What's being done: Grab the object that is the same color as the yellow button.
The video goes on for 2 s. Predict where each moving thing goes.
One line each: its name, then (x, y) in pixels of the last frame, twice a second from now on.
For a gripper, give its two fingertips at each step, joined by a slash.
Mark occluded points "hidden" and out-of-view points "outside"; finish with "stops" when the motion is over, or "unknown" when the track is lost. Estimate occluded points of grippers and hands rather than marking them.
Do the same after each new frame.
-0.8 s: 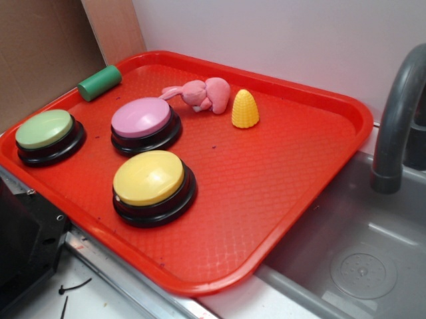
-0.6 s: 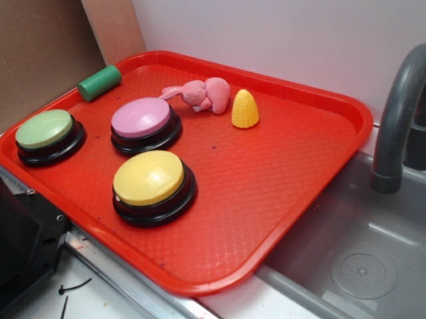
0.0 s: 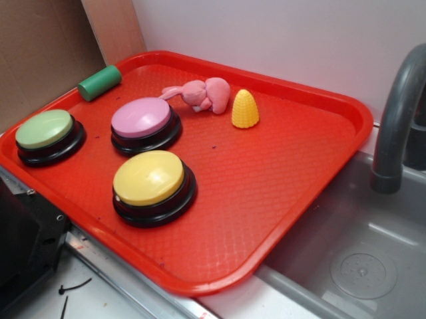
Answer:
robot's right gripper: outside (125, 10)/(183, 6) (201, 49)/(255, 38) (221, 91)/(273, 87) (234, 115)/(276, 115)

